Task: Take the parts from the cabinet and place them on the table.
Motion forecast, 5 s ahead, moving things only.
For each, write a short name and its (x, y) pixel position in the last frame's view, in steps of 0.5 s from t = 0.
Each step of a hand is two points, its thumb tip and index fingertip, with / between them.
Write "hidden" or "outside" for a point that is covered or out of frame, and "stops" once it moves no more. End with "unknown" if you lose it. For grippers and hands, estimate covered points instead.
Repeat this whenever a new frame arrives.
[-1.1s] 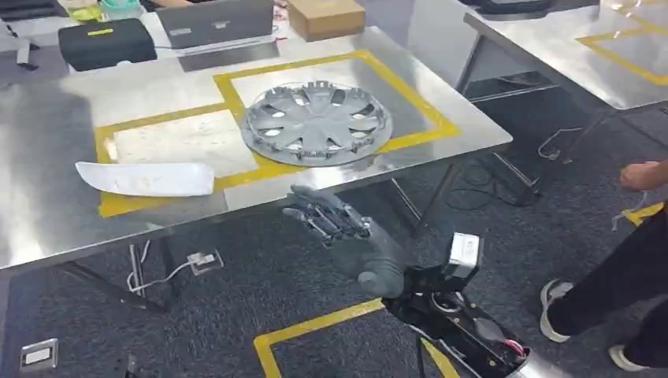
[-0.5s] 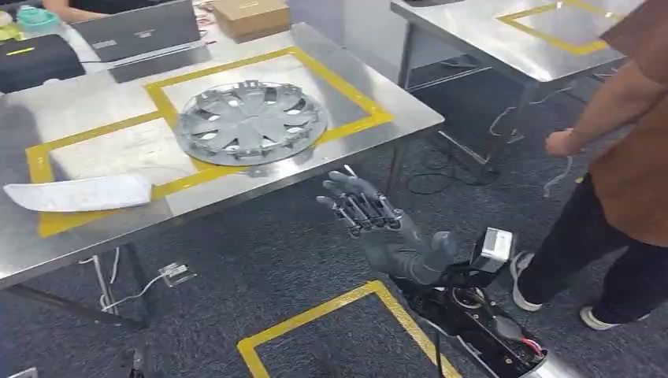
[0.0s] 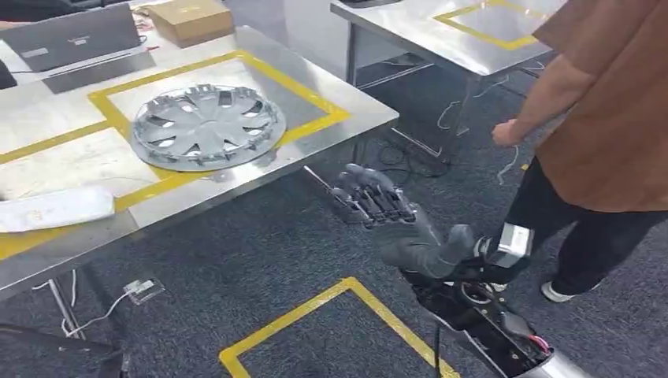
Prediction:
right grey five-fingered robot hand: (462, 228)/(349, 167) (480, 227)/(368, 163) (494, 227)/(385, 162) (493, 224)/(387, 161) (495, 223)/(394, 160) (507, 223)/(420, 167) outside outside outside outside outside
bare human hand on the left: (495, 129)/(496, 140) (430, 117)/(430, 127) (373, 117)/(373, 127) (297, 120)/(298, 131) (236, 134)/(237, 147) (163, 158)/(165, 171) (94, 187)/(94, 200) (43, 218)/(43, 232) (3, 242)/(2, 257) outside outside

